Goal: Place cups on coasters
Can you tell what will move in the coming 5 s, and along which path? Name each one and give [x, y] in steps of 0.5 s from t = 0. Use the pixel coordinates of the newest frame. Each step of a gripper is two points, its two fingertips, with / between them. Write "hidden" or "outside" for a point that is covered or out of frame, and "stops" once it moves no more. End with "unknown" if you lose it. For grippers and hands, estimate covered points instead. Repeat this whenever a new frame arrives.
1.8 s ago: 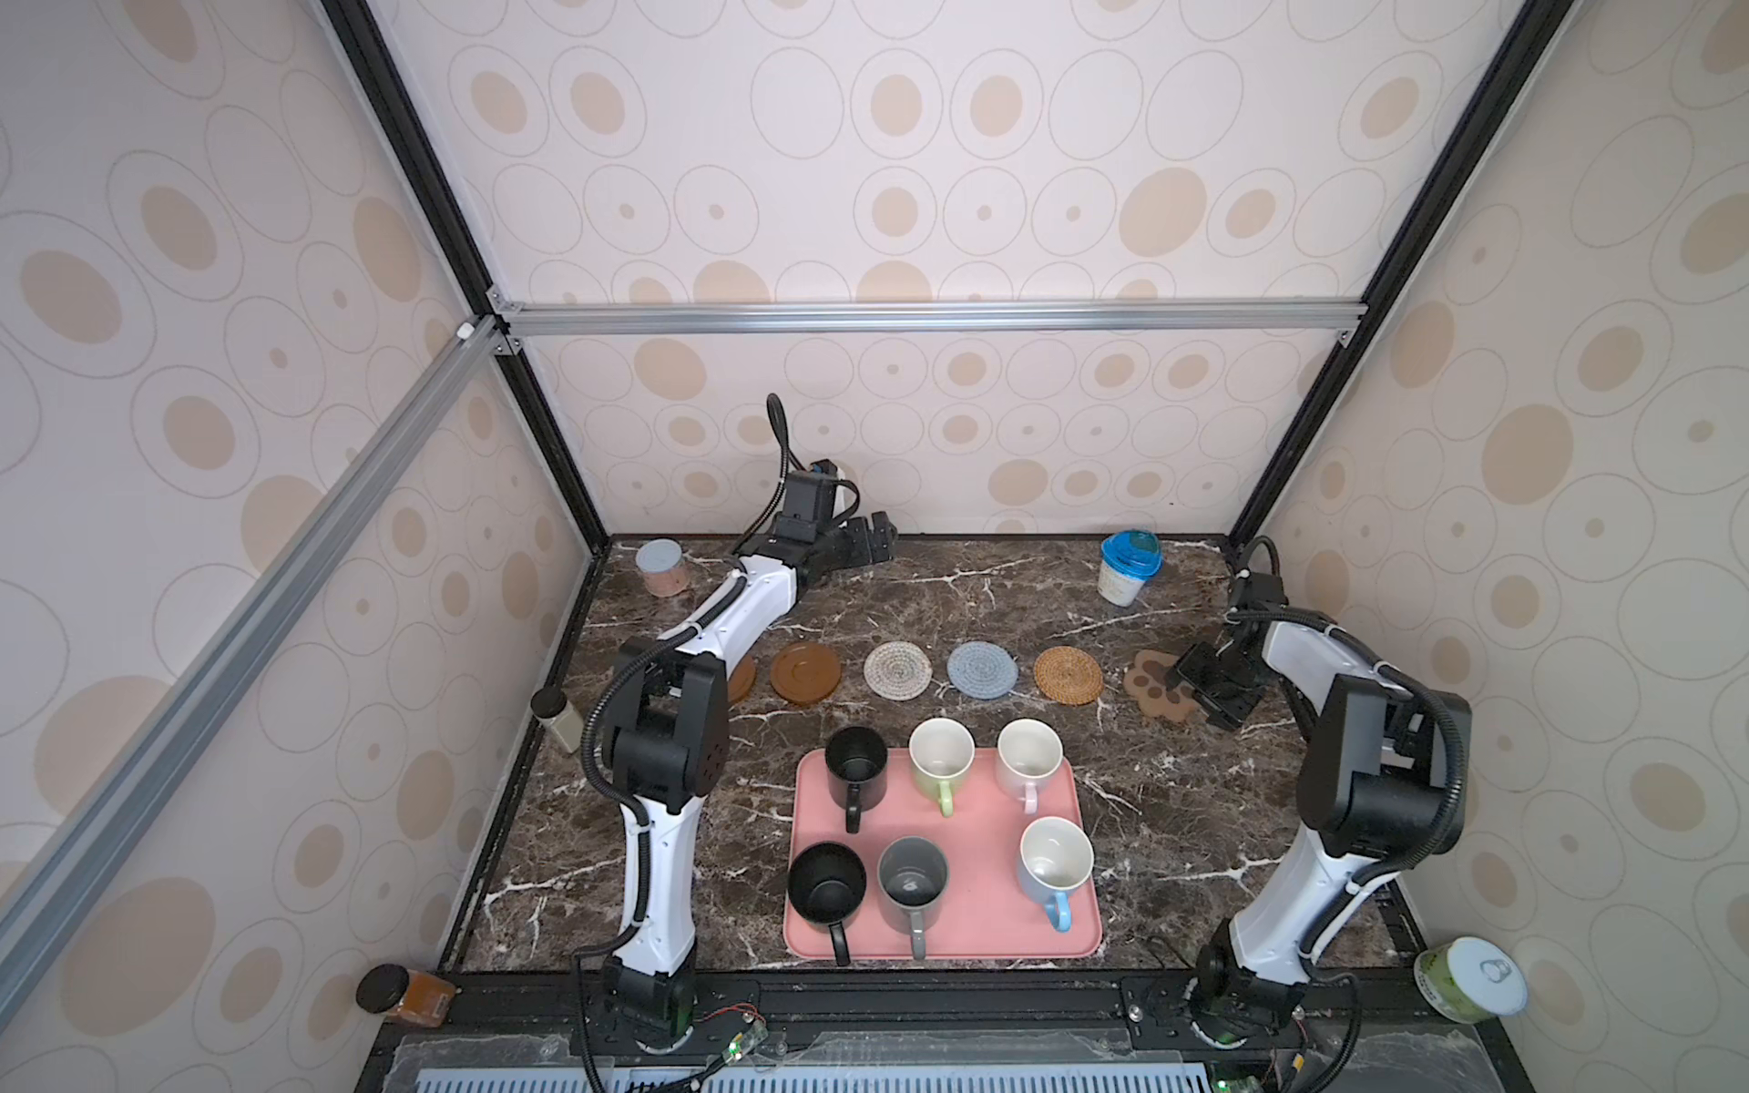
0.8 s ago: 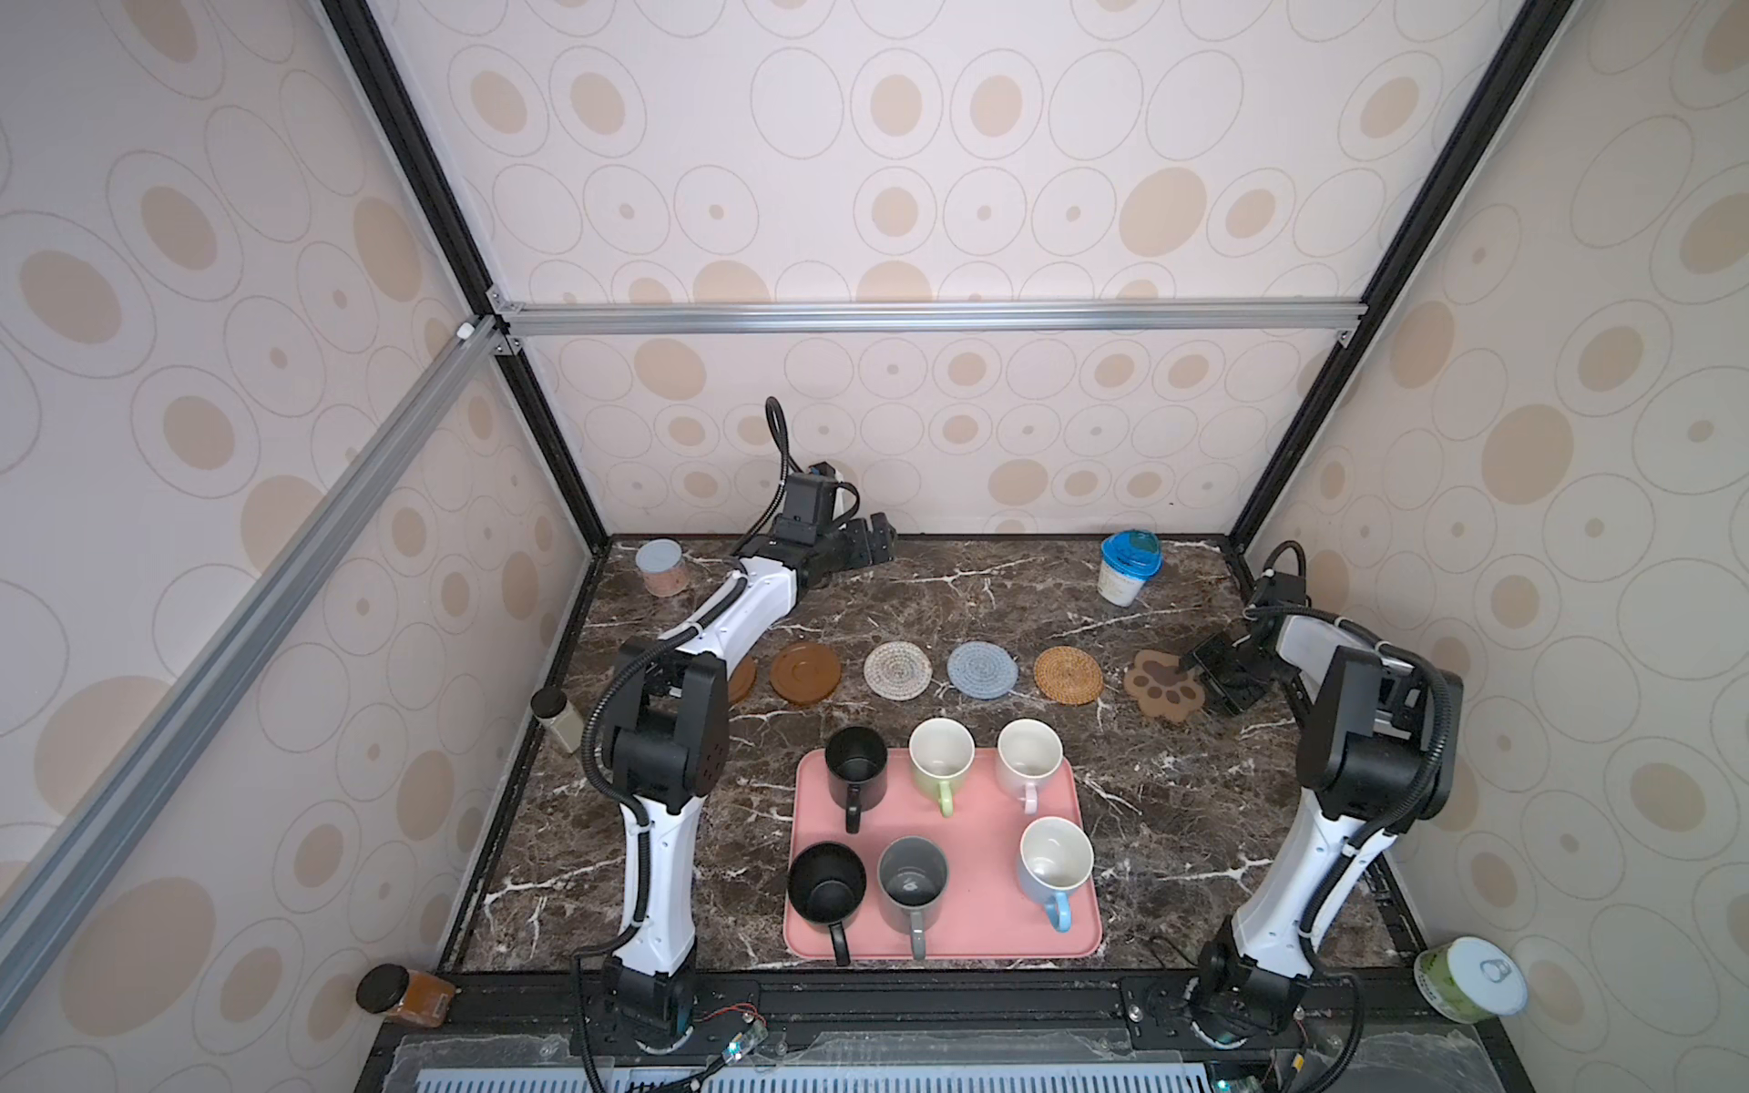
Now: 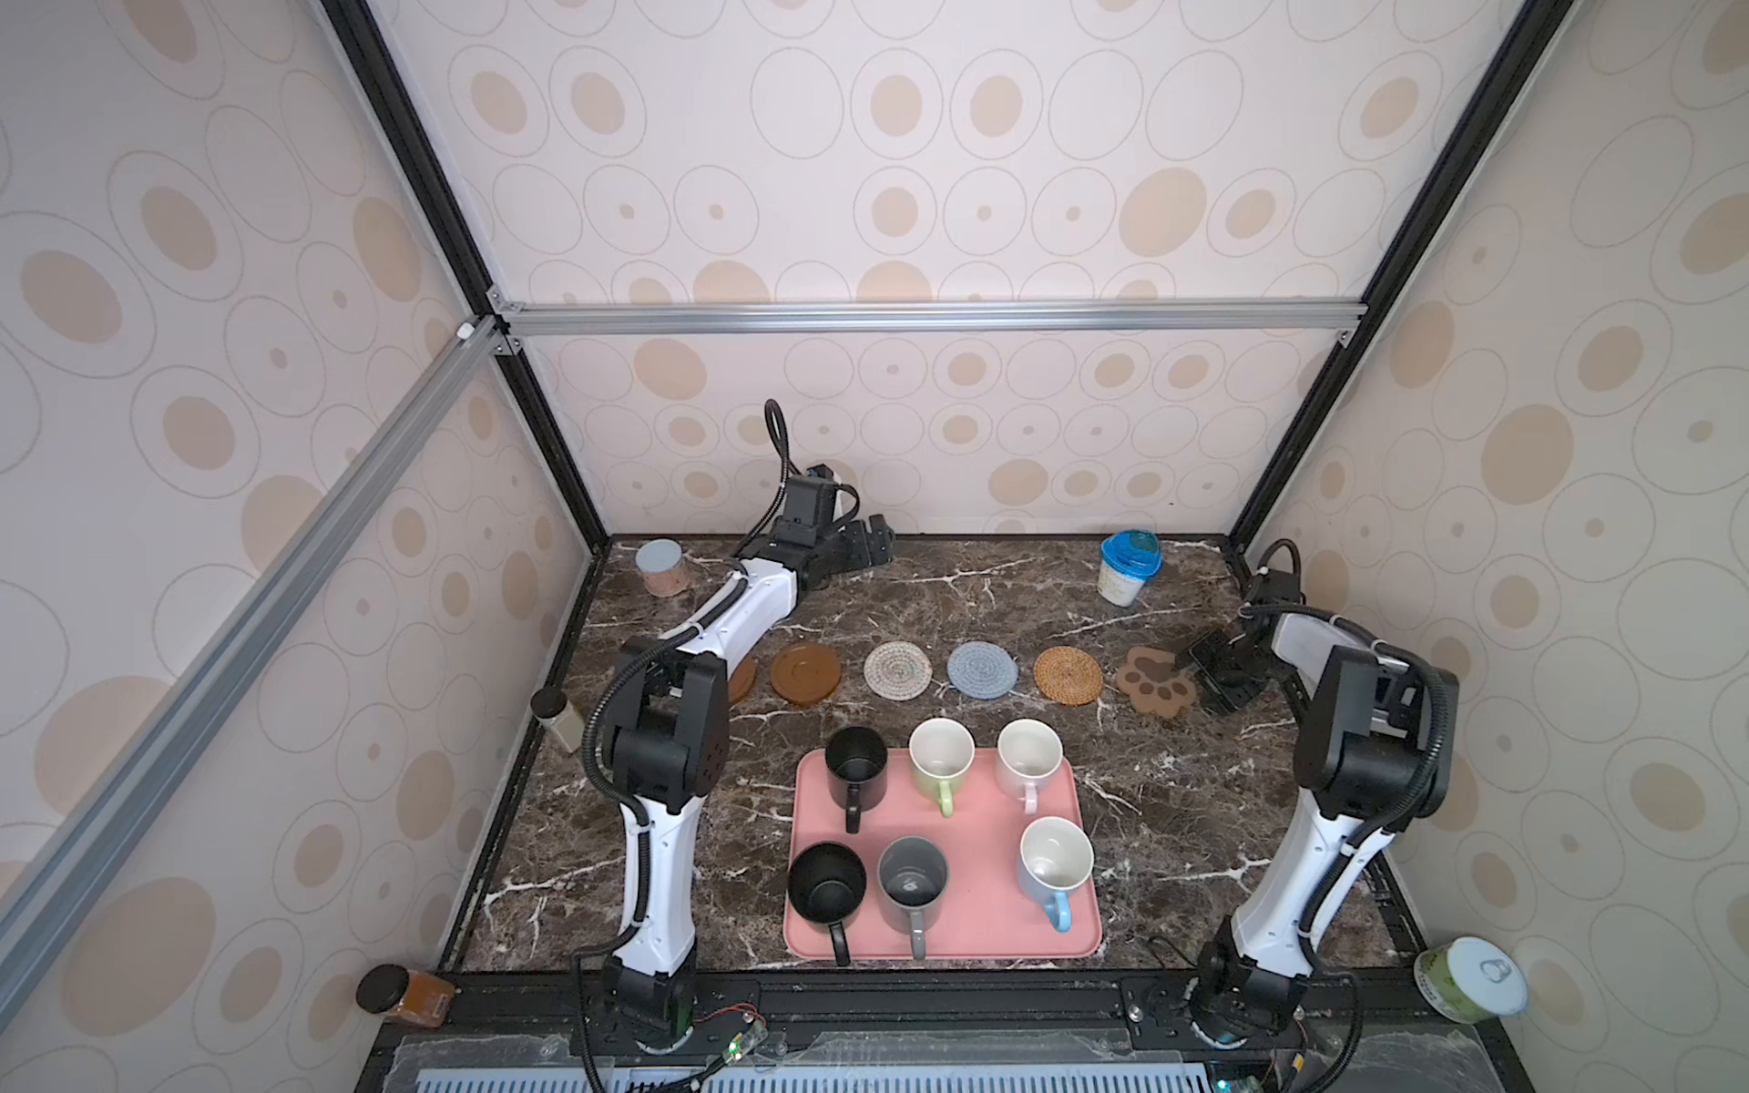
left gripper: [888, 525]/[891, 557] [883, 519]/[888, 552] [853, 571]/[853, 601] [842, 601]/[842, 634] [838, 628]/[838, 665] [835, 641]/[833, 679] [827, 652]/[826, 692] [819, 663]/[820, 705] stops
right gripper: [1181, 659]/[1202, 697] [1197, 626]/[1213, 664] [1162, 618]/[1172, 648] [1129, 648]/[1140, 678] [1101, 677]/[1106, 709] [1076, 697]/[1080, 730] [1058, 722]/[1063, 755] [1040, 748]/[1048, 780] [1023, 767]/[1036, 795] [1023, 778]/[1040, 794] [1025, 787]/[1044, 792]

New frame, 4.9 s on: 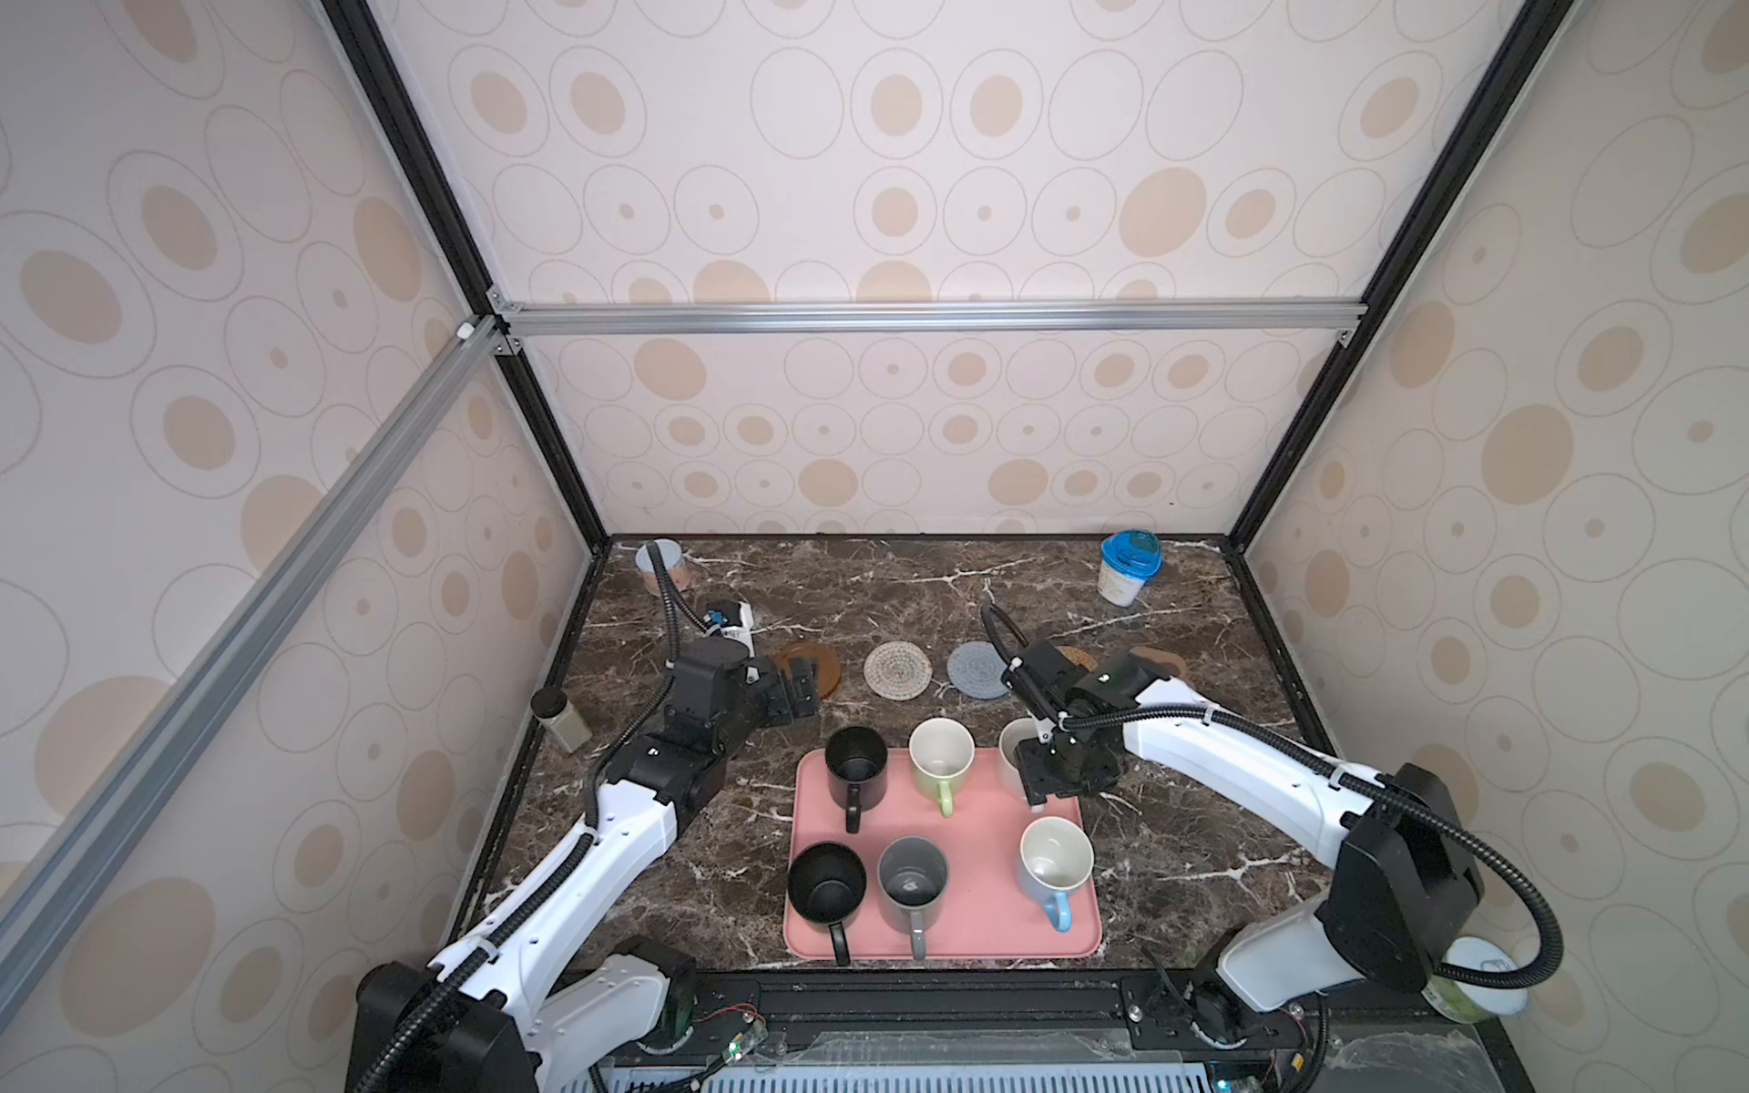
pale pink mug: [1030, 757] [1030, 757] [1031, 756] [1032, 754] [1033, 752] [1034, 747] [1035, 742] [1037, 736] [1040, 731] [1059, 715] [1106, 685]
right gripper: [1025, 787]/[1044, 792] [1028, 789]/[1044, 791] [1031, 789]/[1044, 789] [1032, 788]/[1044, 788] [1033, 787]/[1044, 787] [1035, 784]/[1046, 784] [1038, 780]/[1048, 780] [1040, 774]/[1051, 774] [1043, 769]/[1054, 769] [1059, 753]/[1070, 753] [1103, 722]/[1114, 722]

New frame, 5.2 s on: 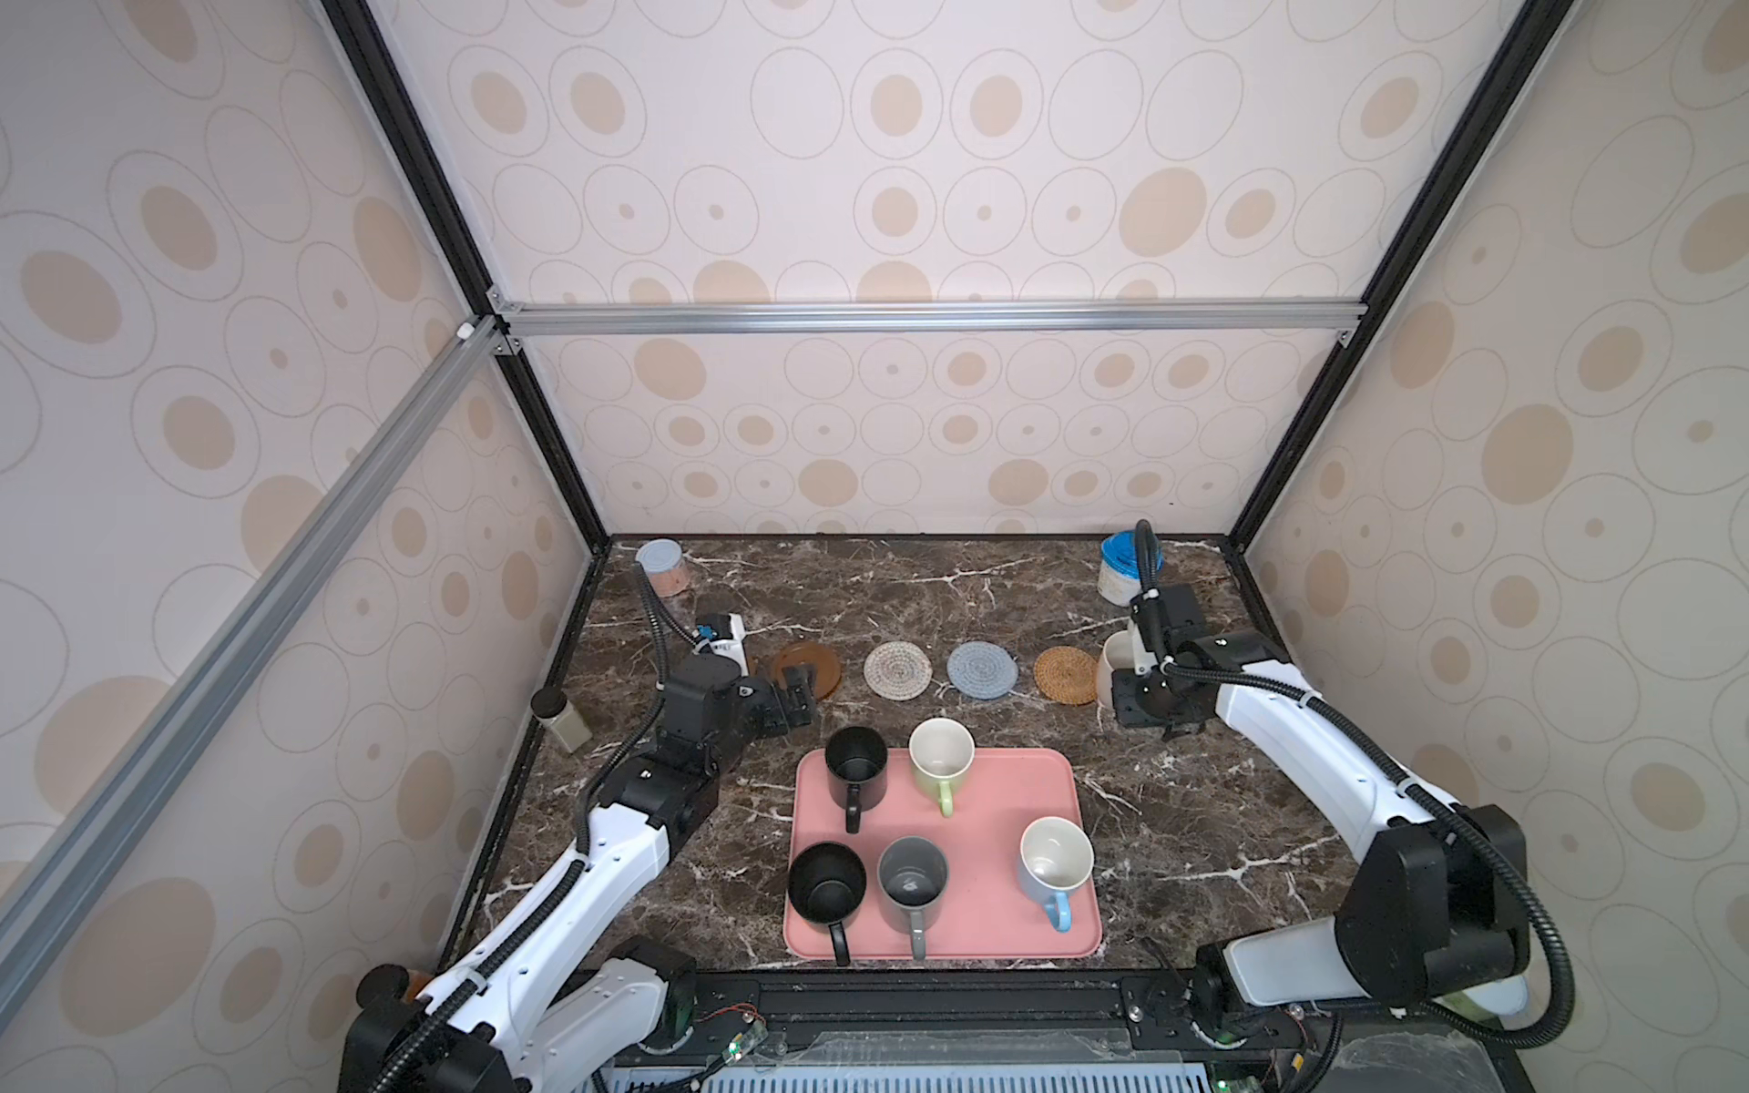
pale pink mug: [1129, 672] [1150, 667] [1164, 651] stops
right gripper: [1126, 708]/[1137, 708] [1153, 700]/[1164, 700] [1167, 681]/[1178, 684] [1170, 678]/[1181, 680] [1170, 680]/[1181, 683] [1169, 680]/[1181, 684] [1168, 680]/[1183, 685] [1169, 676]/[1185, 684] [1180, 657]/[1192, 673] [1161, 638]/[1170, 663] [1081, 656]/[1090, 686]

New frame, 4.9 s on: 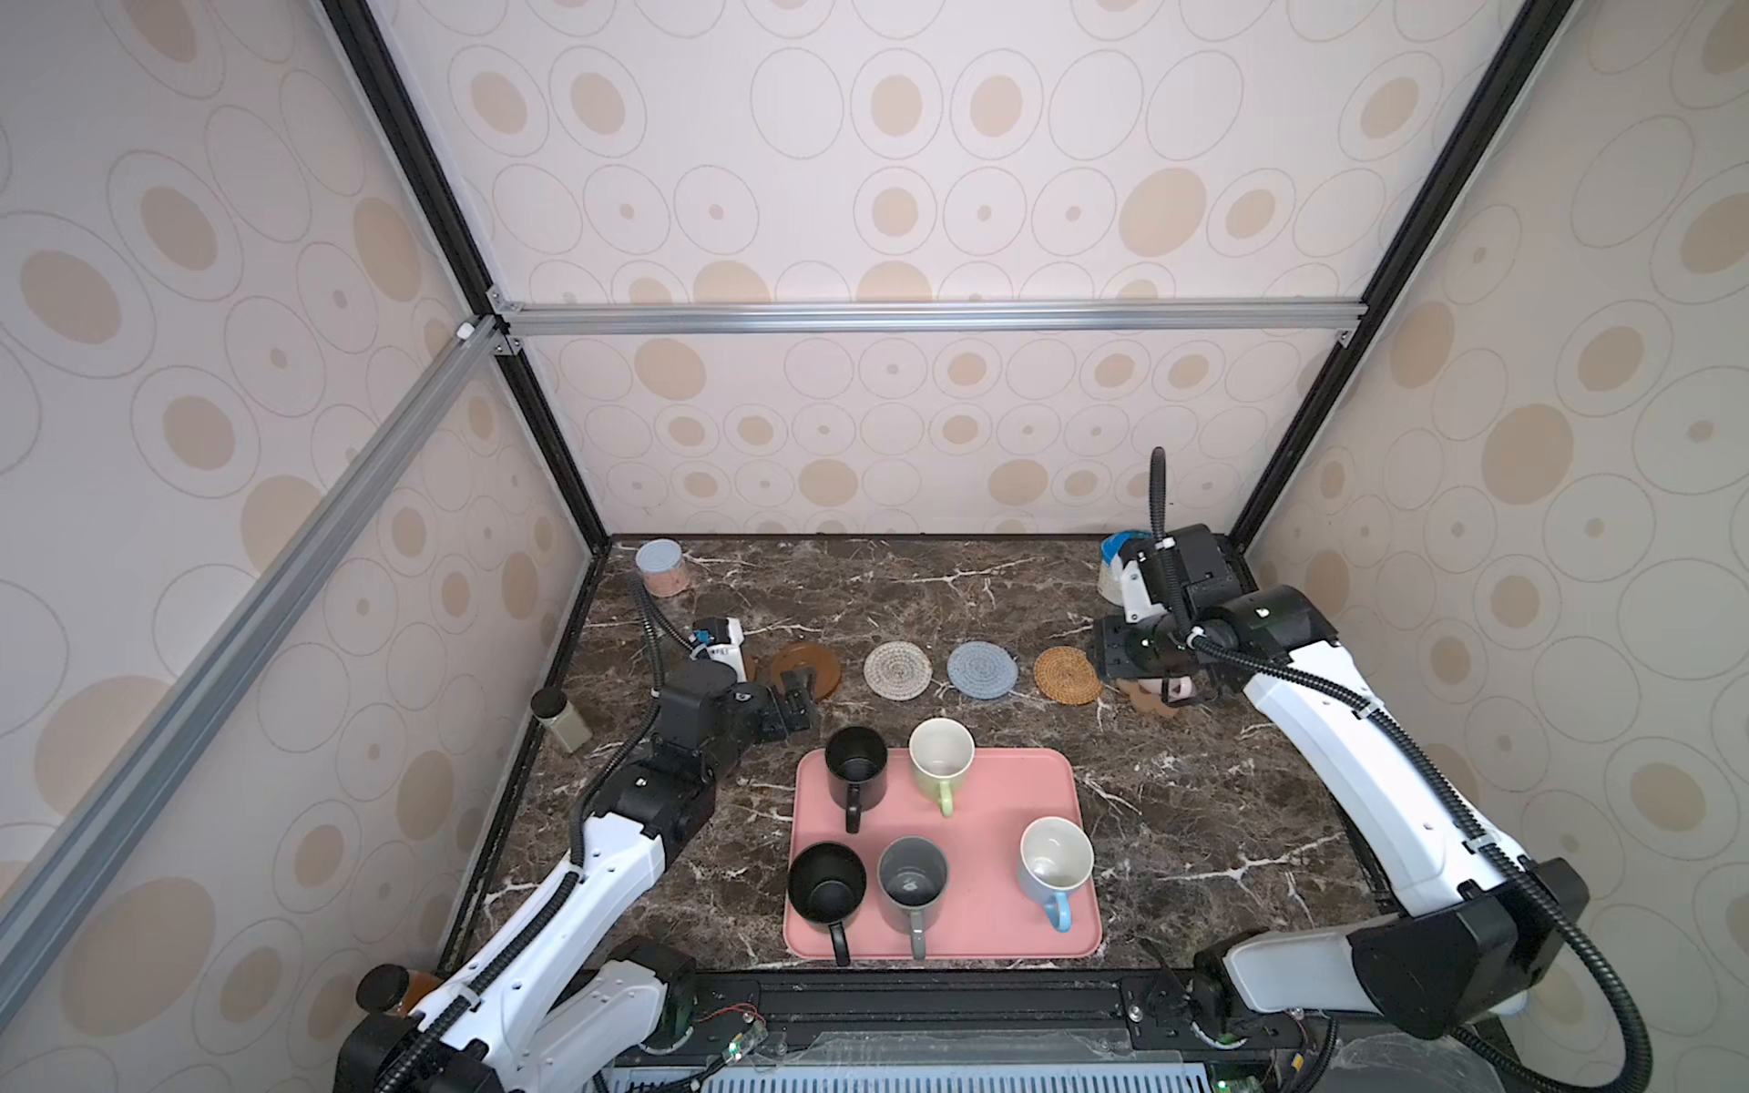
right gripper: [1096, 648]/[1104, 678] [1022, 691]/[1036, 721] [981, 741]/[997, 768] [963, 759]/[981, 783] [944, 779]/[965, 797] [930, 801]/[955, 803] stops

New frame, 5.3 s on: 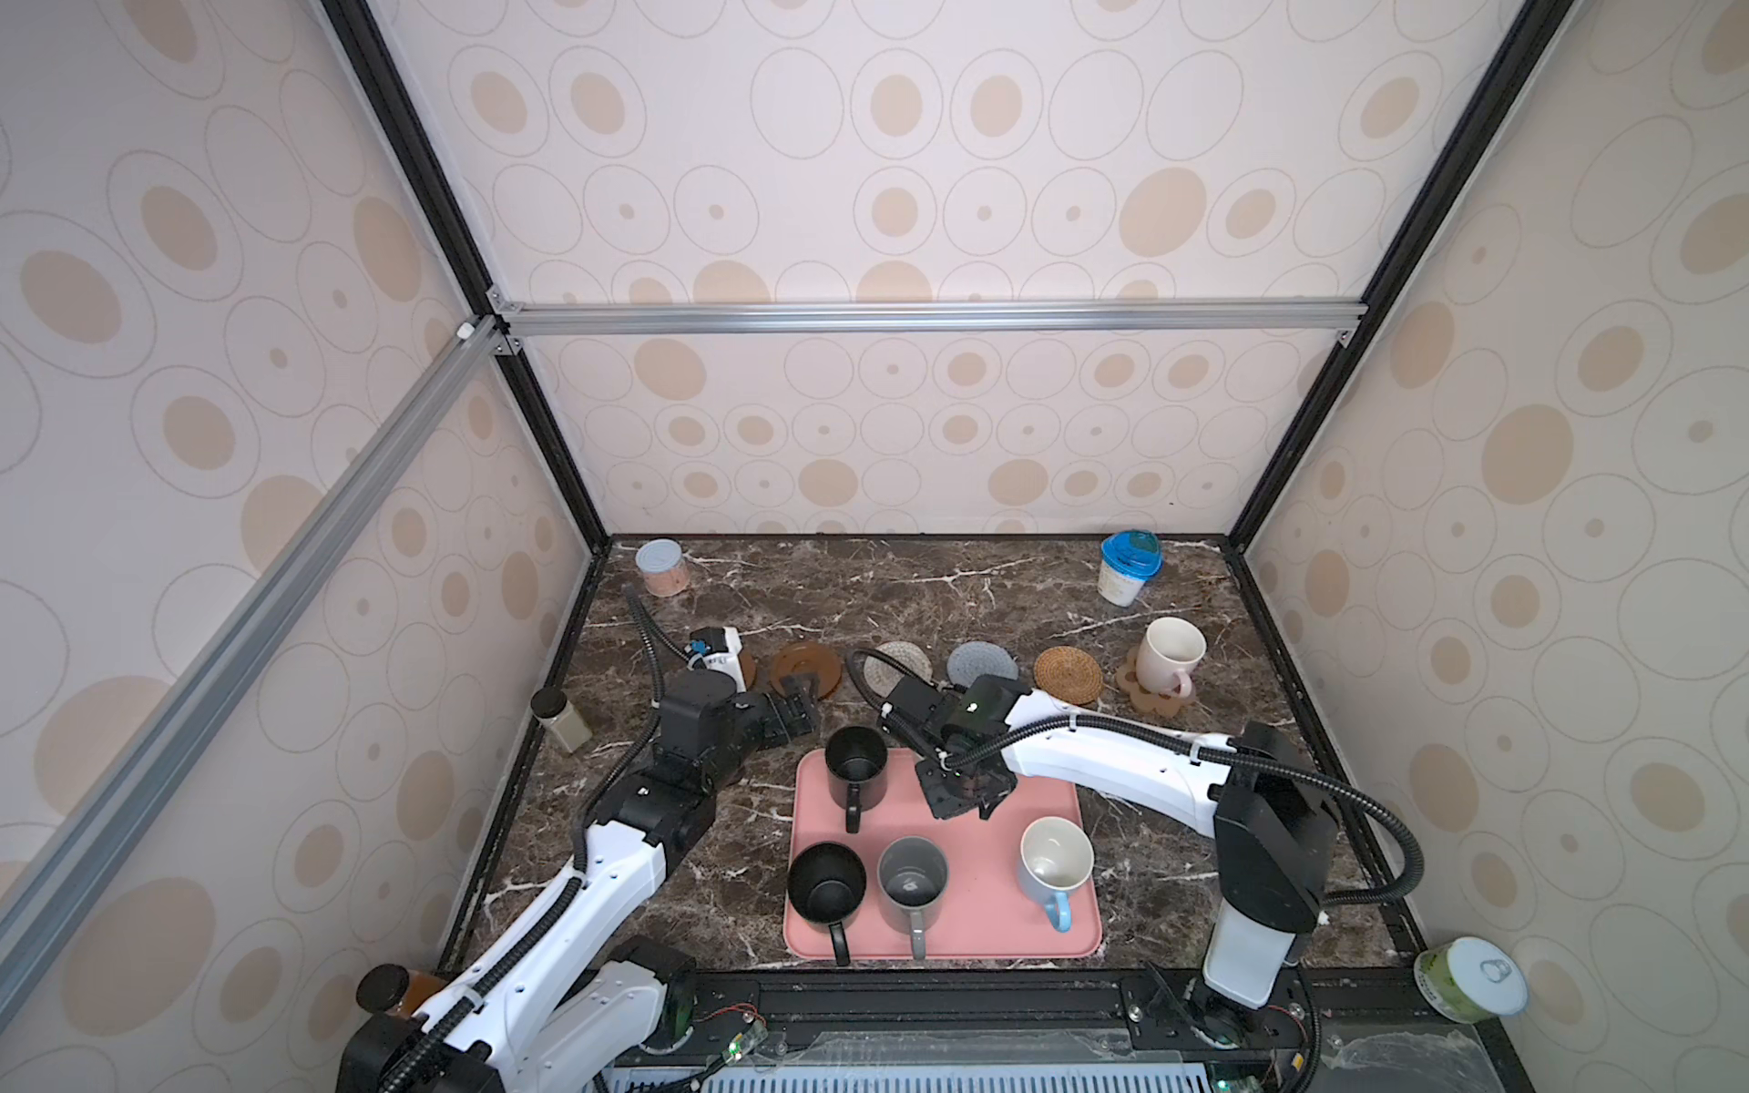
right gripper: [940, 798]/[951, 798] [946, 792]/[957, 792] [955, 785]/[966, 785] [969, 770]/[980, 770] [994, 751]/[1005, 751] [1030, 723]/[1041, 723] [1062, 694]/[1073, 694] [1067, 683]/[1078, 683] stops

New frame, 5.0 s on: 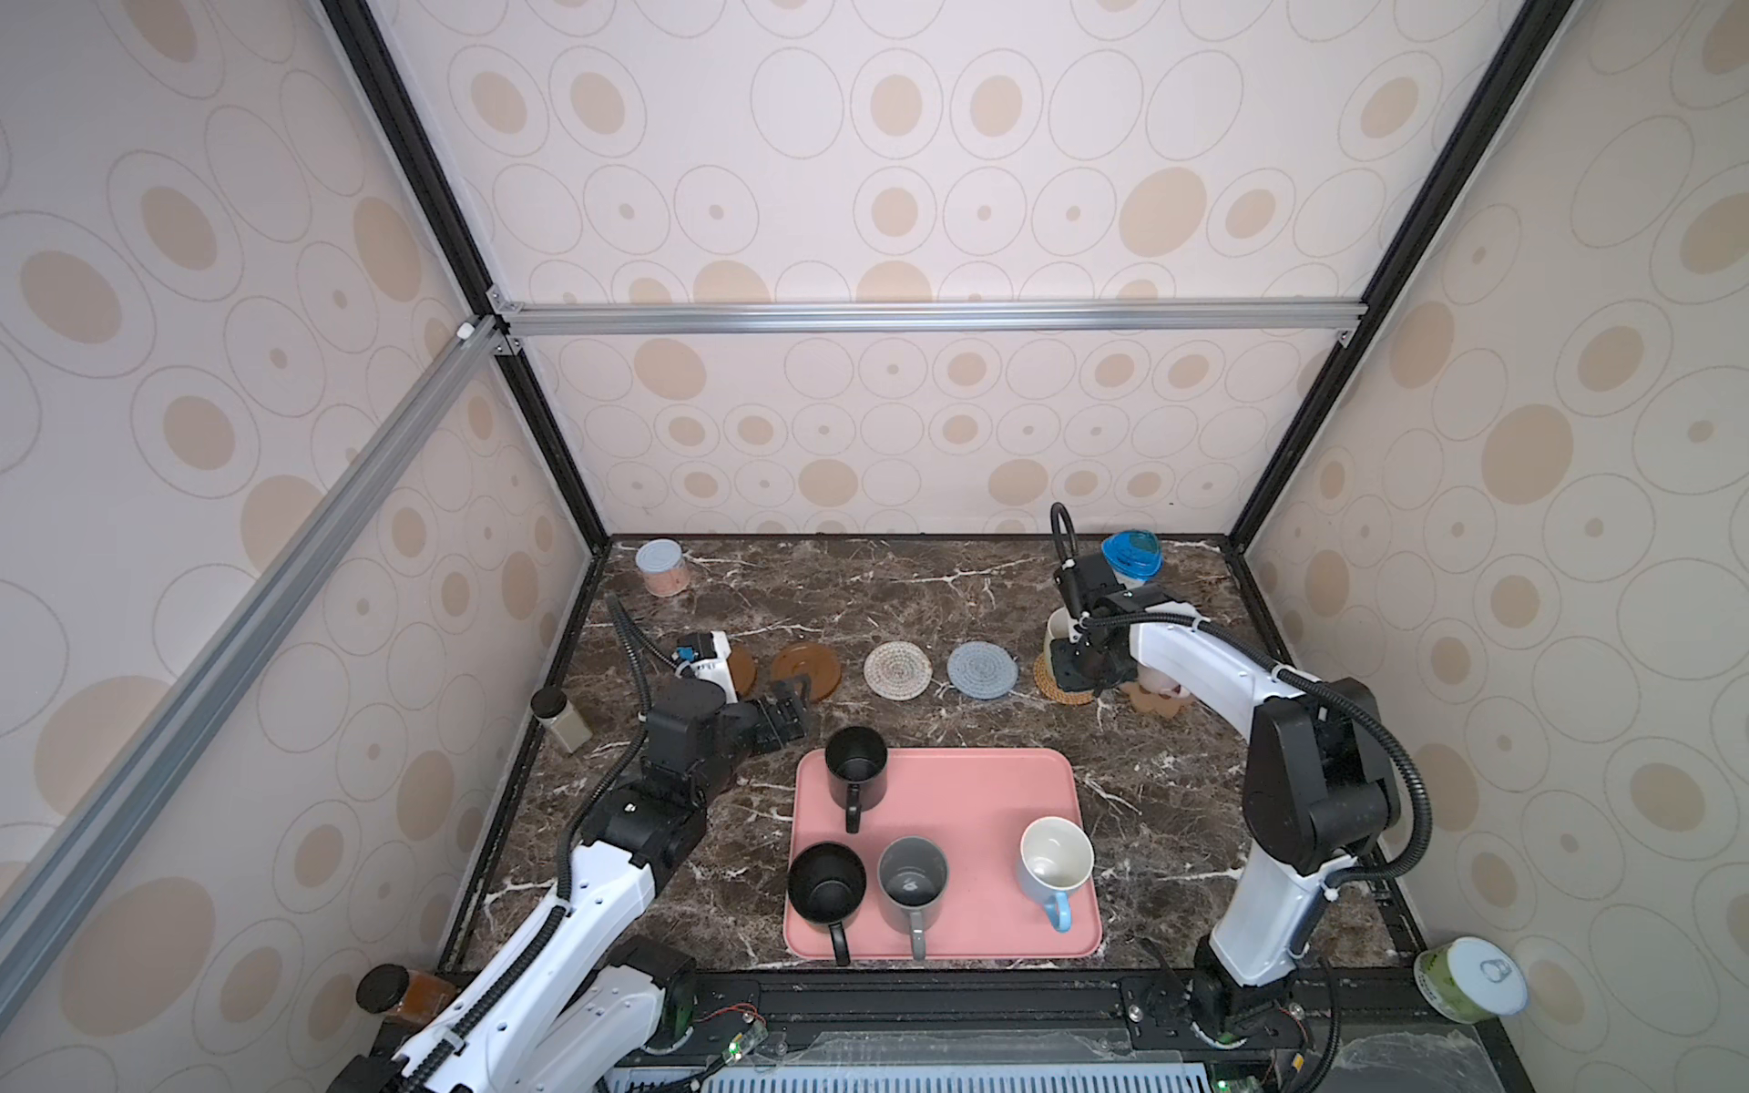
right gripper: [1068, 680]/[1079, 680] [1068, 680]/[1079, 680] [1071, 680]/[1082, 680] [1071, 683]/[1082, 683] [1071, 683]/[1083, 684] [1068, 682]/[1084, 686] [1065, 676]/[1081, 686] [1062, 670]/[1078, 686] [1041, 675]/[1057, 696] [996, 696]/[1012, 719] [973, 708]/[989, 732]

